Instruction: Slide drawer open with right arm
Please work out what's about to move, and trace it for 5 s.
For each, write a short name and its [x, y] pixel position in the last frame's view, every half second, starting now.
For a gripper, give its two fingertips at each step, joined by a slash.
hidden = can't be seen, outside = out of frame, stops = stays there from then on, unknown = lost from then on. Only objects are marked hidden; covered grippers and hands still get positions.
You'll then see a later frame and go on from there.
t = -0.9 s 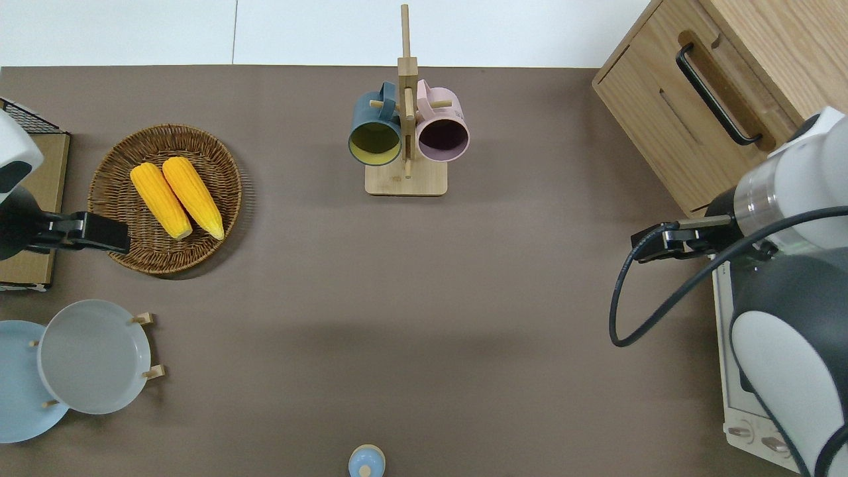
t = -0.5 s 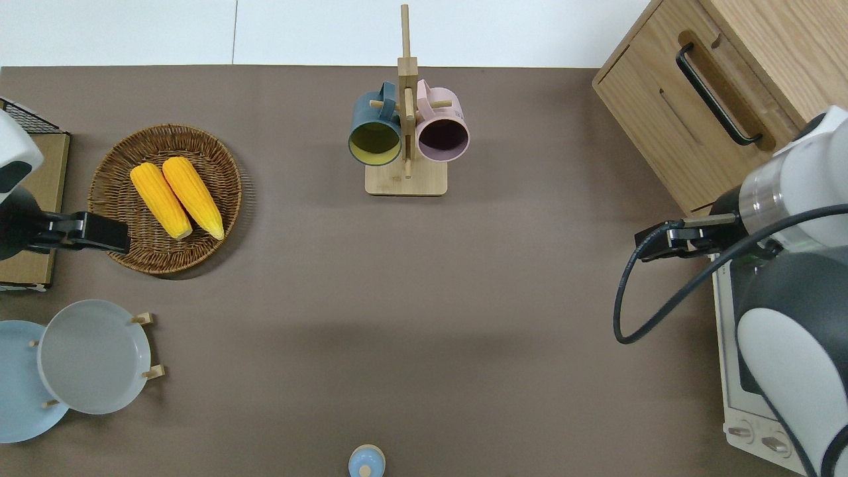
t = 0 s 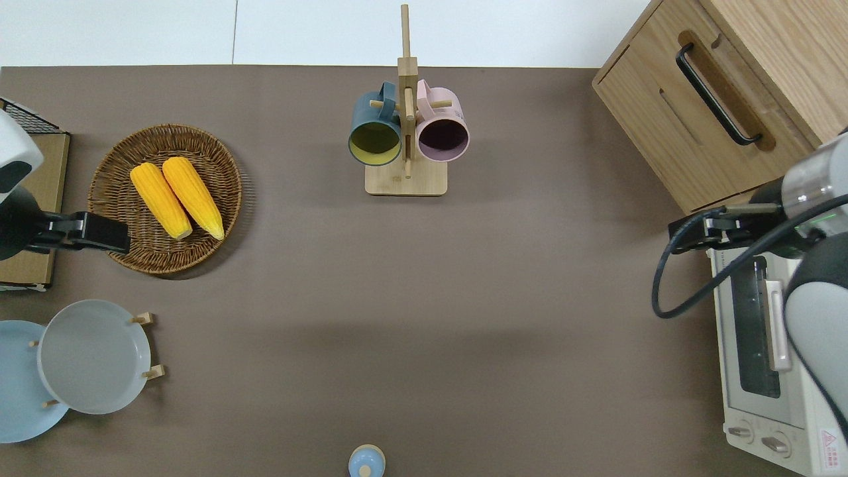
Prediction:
robot's right gripper: [757, 247]/[685, 246] [790, 247]/[718, 240] [789, 247]/[717, 240] [786, 247]/[714, 240] [775, 223]/[690, 236] [748, 171]/[671, 199] [712, 100]/[661, 140] [704, 78]/[668, 115] [727, 65]/[695, 99] [721, 73]/[714, 80] [714, 76]/[707, 83]

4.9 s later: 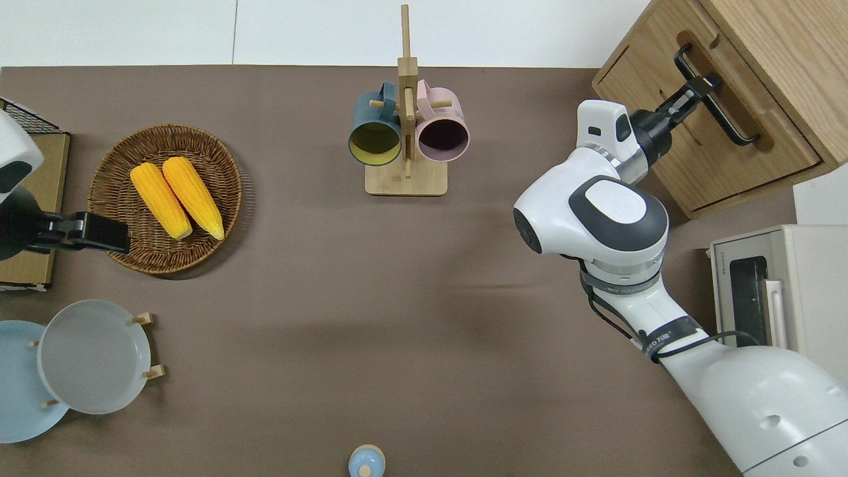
wooden drawer with black handle: [775, 61] [744, 82] [711, 103] [671, 128] [657, 138] stops
robot's right gripper: [719, 73]/[711, 81] [690, 92]/[683, 98] [640, 124]/[634, 130] [591, 156]/[587, 162] [580, 163]/[575, 168] [584, 158]/[573, 171] [574, 159]/[554, 184] [558, 184]/[531, 205] [553, 213]/[505, 232] [583, 228]/[512, 240] [637, 221]/[560, 225]

